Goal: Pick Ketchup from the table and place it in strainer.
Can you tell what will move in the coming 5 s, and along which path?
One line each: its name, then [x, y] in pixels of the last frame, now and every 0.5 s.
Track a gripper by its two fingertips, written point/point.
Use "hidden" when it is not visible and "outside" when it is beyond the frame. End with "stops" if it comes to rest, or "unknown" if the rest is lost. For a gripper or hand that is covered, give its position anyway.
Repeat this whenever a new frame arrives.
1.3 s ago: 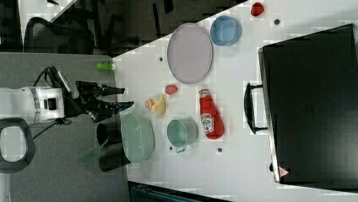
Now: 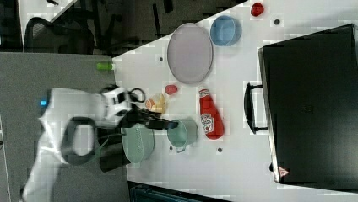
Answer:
red ketchup bottle: [210, 115] [210, 115] [210, 115] [205, 114] [187, 110] [168, 106] [142, 114] [112, 127] [120, 134] [136, 140] [136, 140]
black robot gripper: [169, 122]/[178, 124] [185, 117]/[193, 119] [201, 117]/[208, 119] [208, 118]/[213, 119] [190, 116]/[196, 118] [172, 115]/[179, 116] [146, 123]/[153, 124] [117, 136]/[123, 135] [119, 142]/[124, 142] [128, 146]/[132, 147] [115, 121]/[121, 138]

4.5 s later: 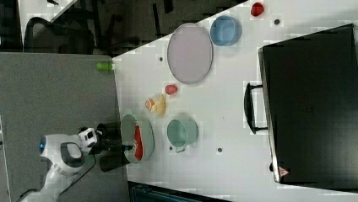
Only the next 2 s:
black robot gripper: [129, 147]/[133, 147] [116, 122]/[122, 138] [108, 104]/[116, 133] [117, 111]/[127, 137] [124, 115]/[134, 140]

